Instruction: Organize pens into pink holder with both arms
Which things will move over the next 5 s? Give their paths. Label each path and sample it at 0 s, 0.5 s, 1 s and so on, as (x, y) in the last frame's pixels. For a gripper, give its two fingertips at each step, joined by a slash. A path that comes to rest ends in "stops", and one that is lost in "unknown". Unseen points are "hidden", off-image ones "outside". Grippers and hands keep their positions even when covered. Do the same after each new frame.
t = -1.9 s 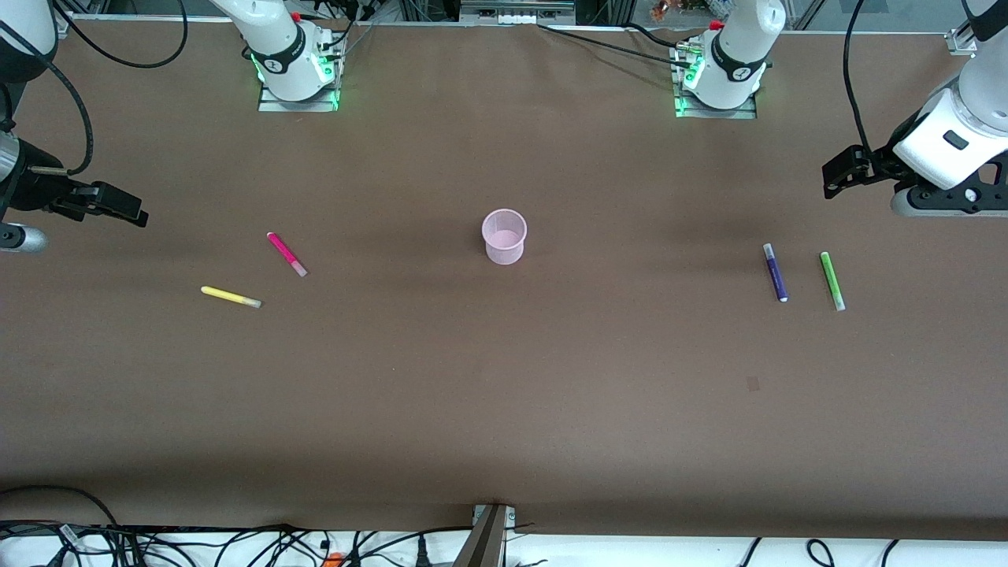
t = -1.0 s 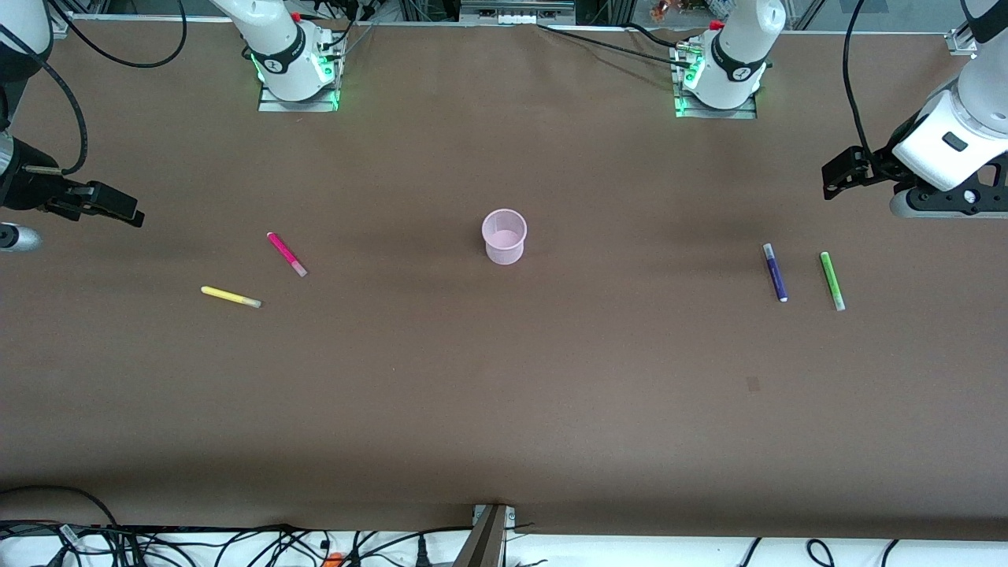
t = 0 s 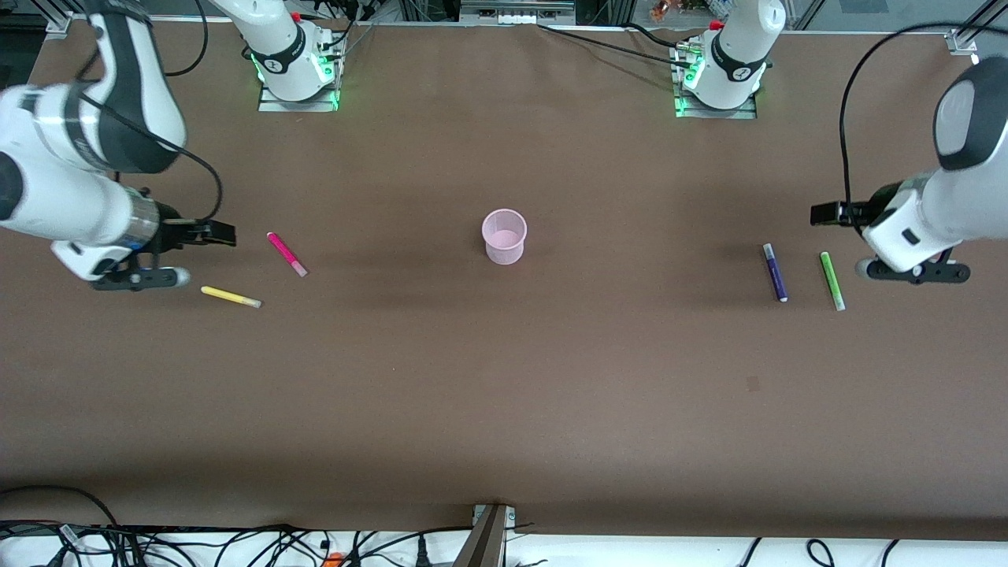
pink pen: (287, 254) (287, 254) (287, 254) (287, 254) (287, 254) (285, 256) (279, 263) (257, 265) (213, 256) (169, 247) (171, 244)
purple pen: (775, 273) (775, 273) (775, 273) (773, 273) (772, 273) (765, 267) (730, 247) (637, 258) (540, 250) (493, 227) (495, 221)
robot's left gripper: (814, 218)/(869, 221) (788, 249)/(836, 251) (765, 273)/(807, 275) (754, 287)/(784, 288) (764, 291)/(772, 291) (763, 287)/(771, 288) (719, 267)/(727, 271) (618, 266)/(623, 274) (503, 242)/(503, 252) (472, 221)/(470, 230) (475, 215)/(473, 224)
robot's right gripper: (183, 244)/(232, 242) (236, 248)/(277, 236) (250, 254)/(288, 237) (264, 249)/(291, 237) (267, 246)/(291, 236) (270, 248)/(287, 241) (271, 252)/(278, 249) (253, 252)/(261, 249) (198, 237)/(207, 233) (161, 224)/(171, 220) (163, 221)/(172, 217)

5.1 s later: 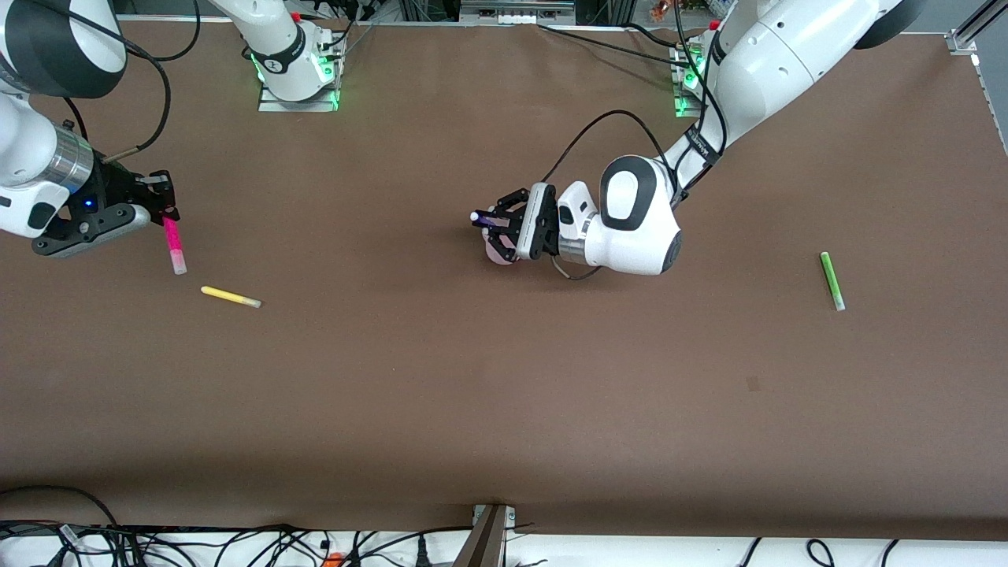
pink pen: (173, 244) (207, 240) (315, 223) (408, 207) (466, 199) (474, 198) (474, 203) (475, 208) (480, 211) (490, 222) (501, 233)
robot's left gripper: (476, 215)/(474, 223) (489, 195)/(479, 234) (527, 141)/(522, 192) (637, 176)/(662, 219) (743, 213)/(791, 250) (836, 226)/(902, 247) (824, 222)/(892, 229) (840, 201)/(906, 202) stops
robot's right gripper: (165, 220)/(175, 217) (196, 216)/(206, 212) (290, 203)/(299, 198) (395, 190)/(403, 185) (453, 190)/(458, 184) (458, 195)/(461, 190) (460, 197)/(462, 193) (459, 204)/(461, 200) (464, 205)/(466, 201) (472, 209)/(474, 205) (472, 214)/(478, 200)

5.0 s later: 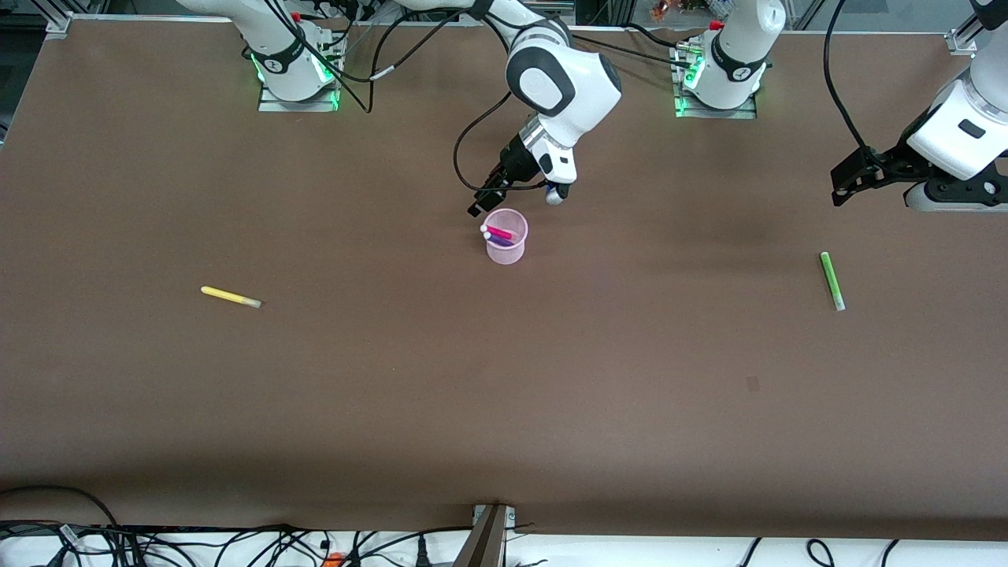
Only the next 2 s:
robot's right gripper: (471, 213)/(477, 201) (469, 217)/(485, 195) (327, 237)/(381, 212) (169, 259)/(237, 247) (107, 263)/(167, 263)

